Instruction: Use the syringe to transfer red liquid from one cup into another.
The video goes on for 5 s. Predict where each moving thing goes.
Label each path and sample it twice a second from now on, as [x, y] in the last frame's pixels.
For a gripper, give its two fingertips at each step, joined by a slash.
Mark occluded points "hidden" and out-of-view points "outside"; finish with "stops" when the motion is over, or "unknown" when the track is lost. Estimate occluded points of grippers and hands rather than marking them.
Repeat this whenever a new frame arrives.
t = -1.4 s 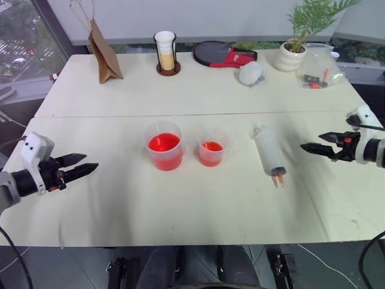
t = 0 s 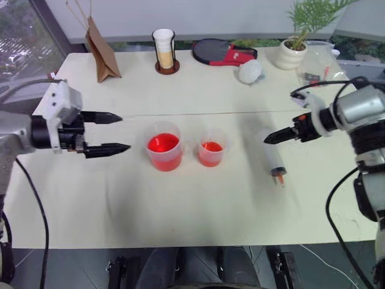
clear plastic syringe: [270, 154] [261, 113] [242, 30] [178, 74] [149, 104] [146, 116] [147, 113] [145, 107] [141, 110] [150, 78] [191, 79]
left gripper: [131, 146]/[123, 119] [132, 148]/[121, 122] [120, 138]/[107, 116] [116, 123]/[102, 100] [115, 90]/[102, 64] [143, 88]/[131, 63] [146, 81]/[141, 67] [145, 69]/[139, 55] [131, 81]/[122, 56] [115, 90]/[101, 69] [135, 80]/[123, 59]
right gripper: [263, 141]/[272, 137] [250, 108]/[258, 105] [229, 13]/[239, 11] [167, 76]/[183, 65] [140, 113]/[156, 98] [137, 125]/[152, 110] [138, 121]/[154, 107] [137, 119]/[153, 105] [134, 124]/[150, 110] [141, 92]/[160, 80] [180, 92]/[199, 82]

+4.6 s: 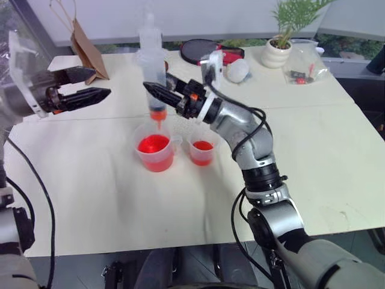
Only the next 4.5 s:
clear plastic syringe: [153, 70] [201, 81] [212, 92] [213, 93] [214, 95] [212, 101] [214, 101] [282, 53] [281, 143] [274, 153]
left gripper: [111, 91]/[96, 72] [141, 77]/[130, 56] [189, 49]/[180, 25] [207, 51]/[201, 36] [215, 53]/[214, 48] [212, 67]/[211, 61] [214, 70]/[212, 63] [164, 99]/[159, 85] [180, 162]/[179, 140] [178, 142]/[172, 122]
right gripper: [143, 83]/[162, 72] [190, 94]/[209, 85] [201, 104]/[219, 95] [201, 104]/[219, 96] [202, 105]/[220, 97] [201, 109]/[218, 100] [203, 105]/[221, 96] [274, 46]/[291, 43] [269, 137]/[279, 135] [260, 142]/[279, 148]

